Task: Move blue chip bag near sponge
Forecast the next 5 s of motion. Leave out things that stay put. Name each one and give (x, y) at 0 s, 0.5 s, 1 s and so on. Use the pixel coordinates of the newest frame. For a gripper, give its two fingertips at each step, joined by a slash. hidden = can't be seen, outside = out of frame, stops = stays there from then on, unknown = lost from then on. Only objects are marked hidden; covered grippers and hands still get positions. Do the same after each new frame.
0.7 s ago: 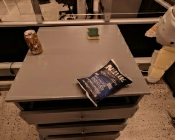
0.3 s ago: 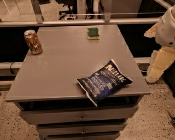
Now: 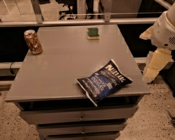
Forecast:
blue chip bag: (104, 82) (104, 82) (103, 82) (104, 81) (107, 76) (113, 68) (118, 56) (120, 45) (122, 31) (122, 22) (118, 23)
robot gripper: (140, 37)/(146, 81) (122, 51)/(129, 89) (112, 62)/(117, 92) (108, 67)/(112, 89) (111, 66)/(113, 77) (117, 60)/(118, 65) (122, 49)/(122, 53) (124, 38)/(124, 43) (126, 24)/(126, 28) (125, 15)/(125, 18) (121, 17)/(121, 20)

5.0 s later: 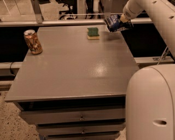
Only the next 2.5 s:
blue chip bag: (118, 23) (114, 26) (109, 28) (104, 29) (101, 31) (102, 32)
green and yellow sponge: (93, 34) (93, 34) (91, 34) (88, 35) (85, 35) (85, 35)
robot gripper: (121, 17)/(121, 20) (117, 20)/(116, 22) (112, 22)/(112, 24) (108, 23)/(107, 26) (105, 24)/(104, 27) (105, 24)/(100, 34)

